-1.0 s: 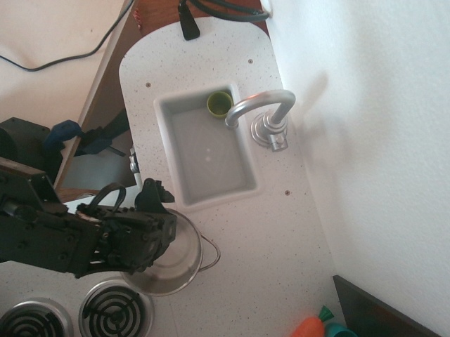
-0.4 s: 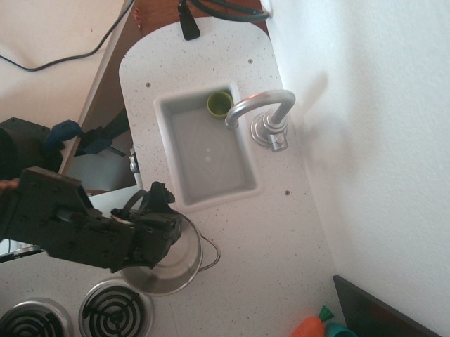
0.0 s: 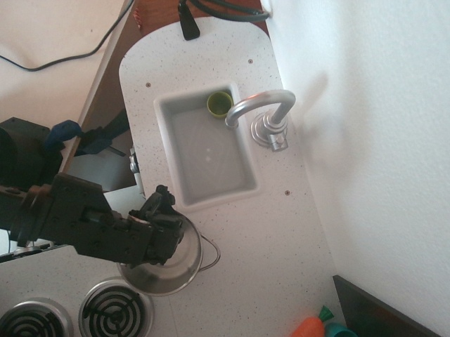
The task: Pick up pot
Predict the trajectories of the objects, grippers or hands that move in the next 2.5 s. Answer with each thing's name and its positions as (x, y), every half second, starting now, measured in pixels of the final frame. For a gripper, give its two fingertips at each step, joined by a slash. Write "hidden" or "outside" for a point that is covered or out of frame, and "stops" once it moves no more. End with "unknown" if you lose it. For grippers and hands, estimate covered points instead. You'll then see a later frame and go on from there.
steel pot: (160, 252) (159, 251) (150, 248) (146, 250) (151, 262) (156, 274)
black robot gripper: (174, 201)/(184, 228) (165, 200)/(174, 218) (169, 204)/(174, 211) (170, 210)/(174, 216) (168, 219)/(171, 226) (165, 229)/(168, 235)

